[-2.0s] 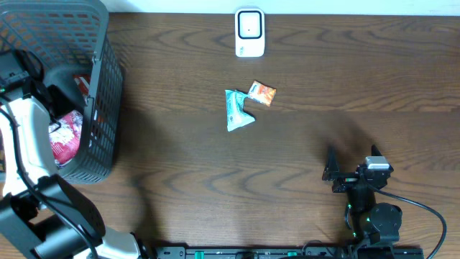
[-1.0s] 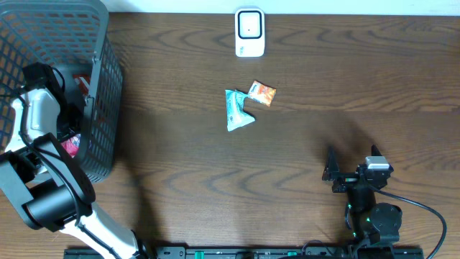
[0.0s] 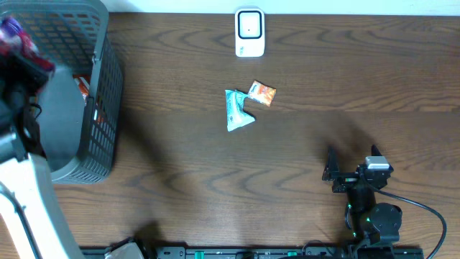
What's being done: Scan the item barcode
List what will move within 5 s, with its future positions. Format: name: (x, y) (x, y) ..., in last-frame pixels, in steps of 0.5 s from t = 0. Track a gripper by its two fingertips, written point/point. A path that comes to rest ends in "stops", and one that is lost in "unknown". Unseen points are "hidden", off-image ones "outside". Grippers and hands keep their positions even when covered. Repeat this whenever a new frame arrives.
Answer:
red and purple pouch: (18, 50) (105, 28) (210, 64) (212, 90) (211, 101) stops
red candy bar: (89, 97) (89, 97) (89, 97) (89, 97) (89, 97) (89, 97) (89, 97) (89, 97) (89, 97) (89, 97) (62, 75)
robot's left gripper: (12, 56)/(15, 53) (130, 24)/(133, 24) (207, 72)/(210, 72) (212, 100)/(226, 99) (202, 61)/(232, 59) (106, 33)/(143, 19) outside/(19, 29) (21, 78)/(56, 61) (67, 102)/(95, 89) (80, 107)/(100, 98) (74, 82)/(75, 81)

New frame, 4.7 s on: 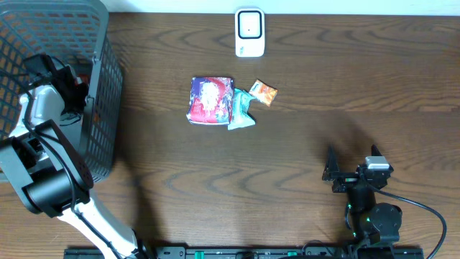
red candy bar: (89, 97) (44, 61) (74, 41) (183, 70) (255, 104) (268, 121) (267, 124) (265, 129) stops
robot's left gripper: (88, 102)/(90, 101) (35, 42)/(37, 41) (78, 36)/(79, 36) (217, 70)/(218, 70) (261, 104)/(264, 104) (235, 91)/(261, 89) (171, 92)/(203, 84) (124, 148)/(165, 132) (89, 188)/(124, 155) (82, 197)/(116, 161) (83, 197)/(116, 161)
robot's right gripper: (331, 147)/(370, 146) (331, 147)/(370, 146) (331, 147)/(370, 146) (331, 147)/(370, 146) (331, 147)/(370, 146) (331, 148)/(370, 146) (331, 147)/(370, 146) (331, 147)/(370, 146) (331, 147)/(370, 146) (317, 151)/(345, 147) (322, 161)/(343, 139)

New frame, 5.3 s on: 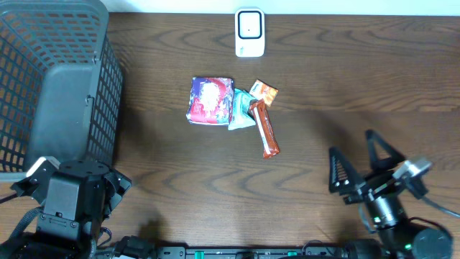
robot's right gripper: (334, 144)/(369, 130) (326, 107)/(366, 105) (300, 104)/(331, 104) (304, 116)/(337, 120) (314, 111)/(348, 116) (303, 109)/(336, 114) (285, 116)/(315, 119) (276, 121)/(296, 122) (259, 125)/(276, 124) (261, 135)/(277, 135) (258, 142)/(268, 142)

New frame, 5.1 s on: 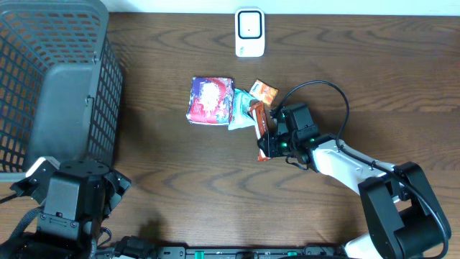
red candy bar: (262, 132) (262, 132) (261, 132) (264, 132) (295, 129) (333, 135) (316, 134) (316, 134) (316, 133) (301, 122) (292, 113)
robot's right gripper: (258, 143)/(268, 143) (260, 131)/(276, 132) (258, 127)/(269, 128) (257, 131)/(257, 131) (301, 118)/(301, 118) (331, 129)/(337, 130) (287, 95)/(316, 96) (328, 119)/(347, 125) (309, 132)/(322, 137) (303, 129)/(303, 129) (288, 55)/(288, 55)

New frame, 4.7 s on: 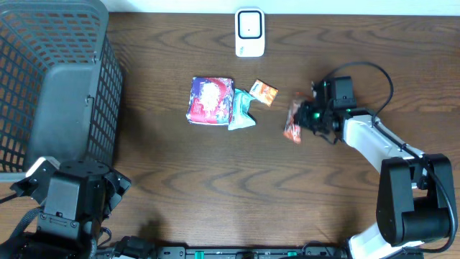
red candy bar: (295, 118) (290, 111) (286, 105) (286, 105) (286, 105) (285, 100) (277, 59) (269, 19) (257, 29) hidden (391, 66)
robot's right gripper: (295, 115)/(295, 115) (280, 60)/(281, 60) (265, 97)/(294, 106) (267, 102)/(298, 108) (276, 102)/(309, 100) (282, 111)/(294, 109) (285, 85)/(285, 85) (267, 26)/(267, 26) (262, 41)/(262, 41) (362, 46)/(371, 46) (350, 67)/(384, 67)

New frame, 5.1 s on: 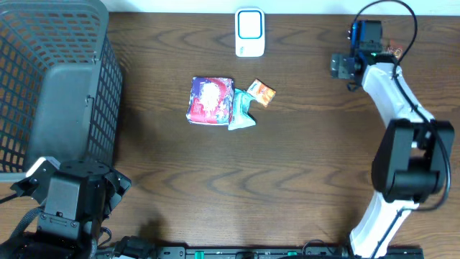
robot's right gripper: (341, 64)/(376, 64) (317, 44)/(360, 41) (305, 70)/(348, 64) (301, 70)/(342, 64) (286, 77)/(323, 69) (284, 70)/(321, 61) (290, 72)/(328, 64) (271, 83)/(300, 79) (257, 85)/(276, 82) (257, 90)/(270, 87) (261, 101)/(270, 101)

